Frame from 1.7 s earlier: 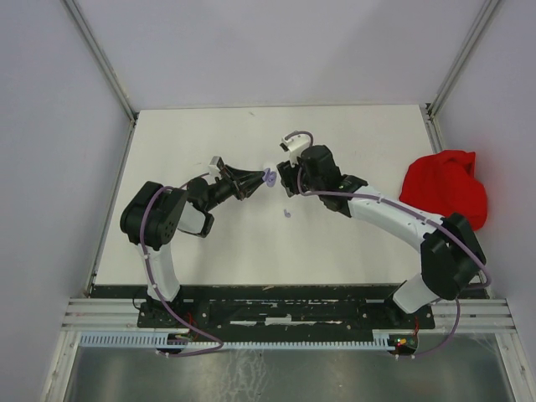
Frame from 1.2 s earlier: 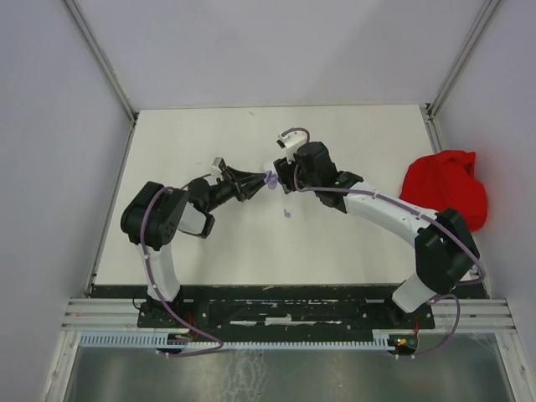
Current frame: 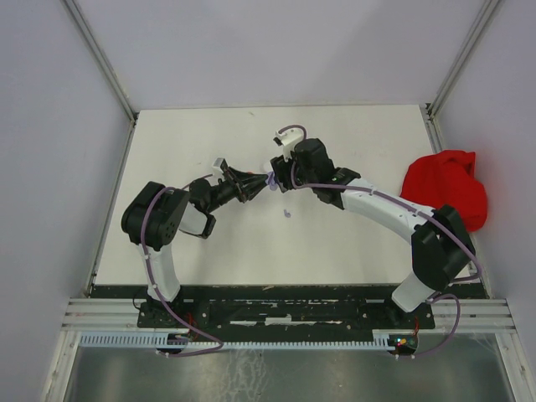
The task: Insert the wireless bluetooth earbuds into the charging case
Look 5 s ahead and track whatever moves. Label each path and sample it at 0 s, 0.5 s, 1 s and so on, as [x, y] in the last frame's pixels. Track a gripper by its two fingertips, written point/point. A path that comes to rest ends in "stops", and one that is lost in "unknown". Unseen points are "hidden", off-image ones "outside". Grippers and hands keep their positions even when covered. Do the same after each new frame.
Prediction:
purple charging case: [272, 181] [271, 183] [259, 180] [248, 177] [241, 175] [239, 176] stops
robot's left gripper: [269, 180]/[268, 177] [266, 182]/[265, 178] [256, 181]/[255, 177] [240, 176]/[238, 173] [237, 176]/[236, 172] [235, 177]/[233, 174] stops
robot's right gripper: [275, 179]/[289, 170] [282, 182]/[297, 173] [284, 212]/[298, 203] [281, 225]/[293, 218] [276, 224]/[288, 216] [269, 222]/[282, 215] [264, 216]/[276, 209] [262, 210]/[274, 203] [268, 200]/[279, 193] [275, 210]/[285, 204] [276, 210]/[284, 205]

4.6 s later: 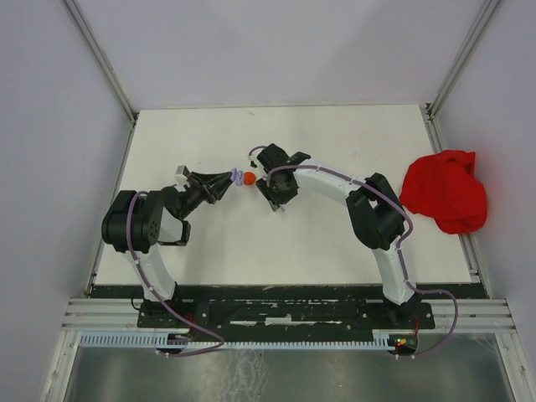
purple charging case: [237, 177] [237, 177] [237, 177] [237, 177] [245, 179] [257, 179] [264, 175] [269, 172] stops
purple earbud: [282, 209] [282, 209] [282, 209] [282, 208] [281, 207] hidden hidden [271, 164] [271, 168] stops
robot's left gripper: [233, 177]/[231, 174] [233, 177]/[231, 173] [233, 177]/[231, 173] [233, 177]/[231, 173] [241, 180]/[239, 176] [254, 180]/[253, 176] [263, 175]/[262, 171] [266, 171]/[264, 168] stops
robot's right gripper: [274, 209]/[283, 203] [276, 210]/[284, 205] [277, 209]/[283, 204] [279, 206]/[281, 205] [281, 193]/[281, 193] [284, 163]/[284, 163] [276, 163]/[276, 163] [271, 165]/[271, 165] stops

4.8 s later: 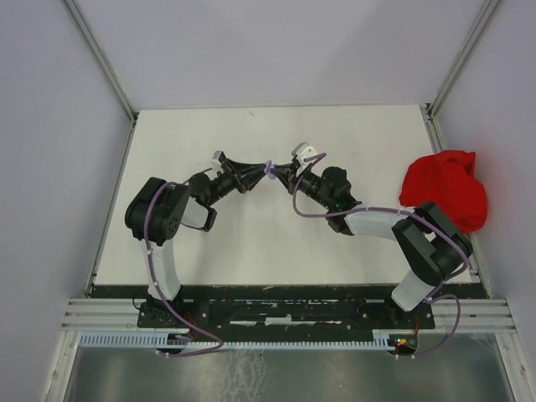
purple charging case: [270, 170] [271, 168] [271, 167] [272, 169] [273, 169] [275, 168] [275, 174] [274, 177] [271, 179] [268, 185] [267, 189]
robot's left gripper: [267, 169]/[266, 166] [267, 169]/[266, 165] [268, 166]/[266, 163] [268, 168]/[267, 164] [268, 169]/[267, 165] [273, 167]/[271, 163] [273, 176]/[271, 172] [271, 181]/[270, 177] [266, 183]/[265, 179] [263, 189]/[264, 186] [262, 191]/[263, 187]
robot's right gripper: [273, 168]/[273, 168] [273, 169]/[273, 169] [271, 173]/[278, 165] [283, 152]/[298, 144] [290, 178]/[315, 167] [272, 193]/[294, 177] [271, 185]/[293, 170] [280, 182]/[303, 167] [301, 177]/[326, 165] [305, 183]/[331, 174] [305, 185]/[331, 177]

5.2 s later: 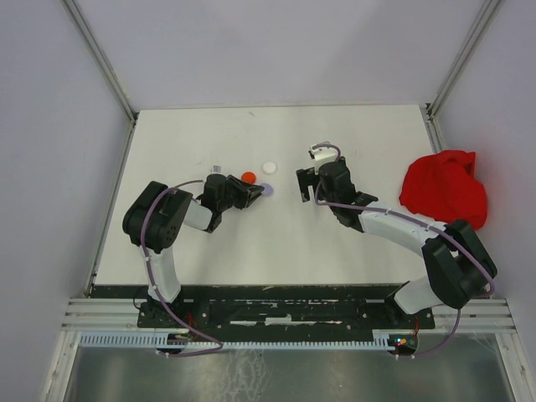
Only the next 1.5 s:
robot's left gripper: [261, 192]/[263, 188] [256, 197]/[263, 186] [217, 185]/[226, 172] [197, 193]/[208, 176]
robot's right gripper: [304, 184]/[330, 176] [304, 185]/[330, 177] [305, 176]/[332, 175] [325, 174]/[354, 178]

